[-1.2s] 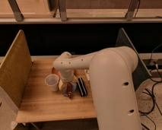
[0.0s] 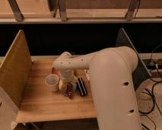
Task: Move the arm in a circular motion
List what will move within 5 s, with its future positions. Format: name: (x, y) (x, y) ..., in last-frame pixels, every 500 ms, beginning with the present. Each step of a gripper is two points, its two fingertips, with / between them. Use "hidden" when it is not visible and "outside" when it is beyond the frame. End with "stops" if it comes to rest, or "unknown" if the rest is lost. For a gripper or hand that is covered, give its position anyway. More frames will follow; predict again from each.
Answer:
robot's right gripper: (61, 90)/(76, 83) (62, 90)/(76, 83) (63, 88)/(78, 80) (65, 82)/(81, 75) (68, 74)/(84, 68) (70, 75)/(85, 69) (70, 60)/(84, 53) (50, 61)/(63, 54) (41, 71)/(54, 62) (51, 76)/(65, 65) (70, 71)/(86, 62)

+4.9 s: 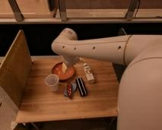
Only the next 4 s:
robot's right gripper: (66, 73)/(81, 63) (73, 64)/(88, 55) (63, 63)/(76, 54) (49, 76)/(61, 63) (51, 80)/(65, 67) (77, 70)/(95, 61) (76, 63)/(91, 55) (54, 68)/(67, 58) (47, 79)/(60, 66)

